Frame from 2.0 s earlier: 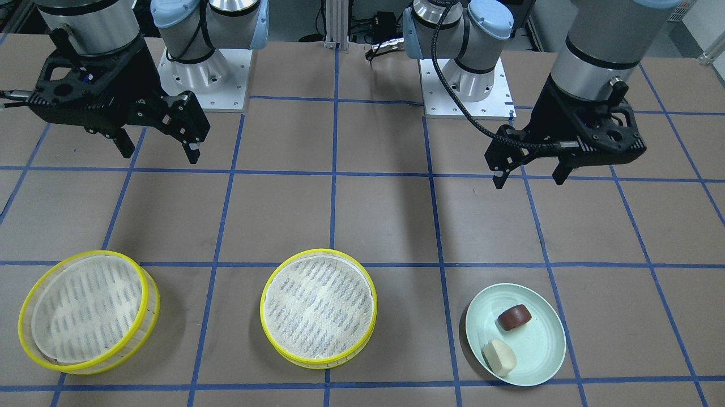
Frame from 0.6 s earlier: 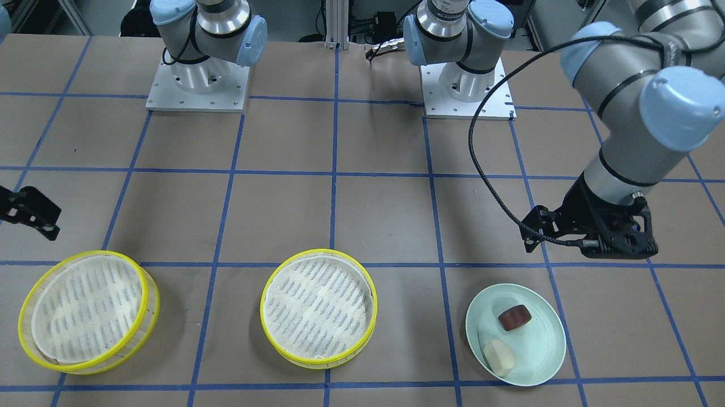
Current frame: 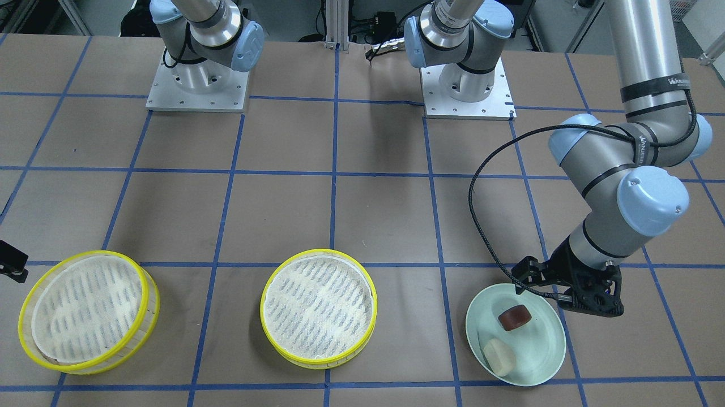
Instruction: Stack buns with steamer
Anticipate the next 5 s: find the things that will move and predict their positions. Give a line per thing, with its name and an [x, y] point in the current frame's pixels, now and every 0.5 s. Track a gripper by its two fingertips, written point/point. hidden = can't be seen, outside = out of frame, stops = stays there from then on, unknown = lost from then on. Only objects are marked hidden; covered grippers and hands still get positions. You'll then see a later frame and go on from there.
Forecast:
white bun: [500, 357] [500, 357] [500, 357] [500, 357] [449, 354] [398, 349] [375, 337] [352, 325] [352, 320] stops
yellow-rimmed steamer tray: [88, 312] [88, 312] [88, 312] [88, 312] [88, 312] [88, 312] [87, 312] [86, 312] [84, 307] [109, 300] [226, 291]
robot's left gripper: [561, 295]/[517, 288] [545, 331]/[502, 323] [533, 350]/[495, 346] [512, 356]/[499, 356] [494, 362]/[491, 362] [377, 341]/[375, 342] [339, 323]/[335, 324] [356, 309]/[323, 321] [379, 299]/[337, 310] [491, 306]/[448, 317] [555, 303]/[514, 314]
robot's right gripper: [25, 278]/outside [34, 288]/outside [42, 298]/outside [39, 308]/outside [36, 312]/[3, 315] [36, 313]/[10, 316] [41, 316]/[20, 319] [33, 316]/[25, 317] [21, 309]/[16, 310] [61, 290]/[56, 290] [179, 275]/[174, 274]

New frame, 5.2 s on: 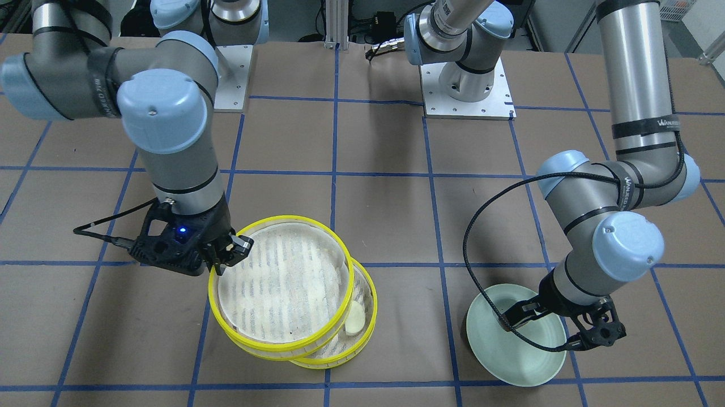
brown bun: hidden hidden [520, 322] [496, 320] [453, 314] [381, 307] [361, 315] [340, 323] [334, 326] stops
yellow-rimmed steamer tray: [281, 287] [299, 292] [316, 296] stops
robot's left gripper: [551, 306]/[512, 319] [531, 306]/[498, 321] [522, 314]/[506, 320] [506, 319]/[498, 325] [447, 316]/[442, 322] [368, 305]/[363, 310] [349, 289]/[332, 305] [362, 276]/[332, 302] [440, 258]/[398, 276] [537, 214]/[485, 221] [558, 160]/[504, 166]
robot's right gripper: [220, 269]/[215, 268] [247, 270]/[243, 268] [262, 275]/[258, 273] [263, 275]/[259, 273] [266, 274]/[259, 271] [269, 275]/[257, 270] [265, 283]/[220, 270] [184, 241]/[129, 231] [161, 182]/[101, 174] [160, 151]/[97, 143] [163, 153]/[101, 144]

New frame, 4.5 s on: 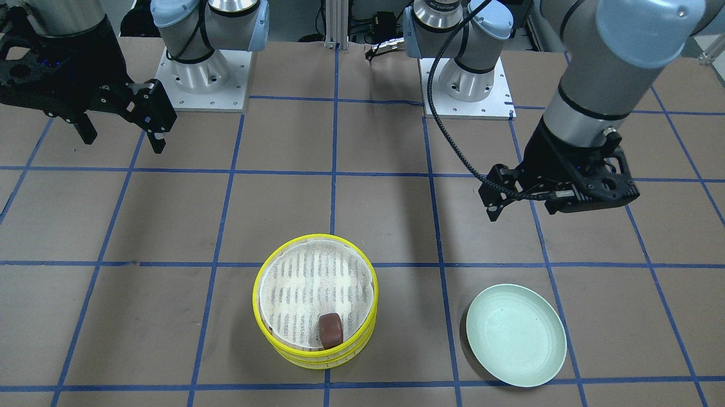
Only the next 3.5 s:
robot's left gripper: [541, 210]/[488, 217] [558, 158]/[504, 164] [559, 152]/[505, 158] [562, 145]/[507, 151] [563, 144]/[509, 150] [558, 149]/[505, 155] [560, 148]/[506, 154] [561, 156]/[507, 162]

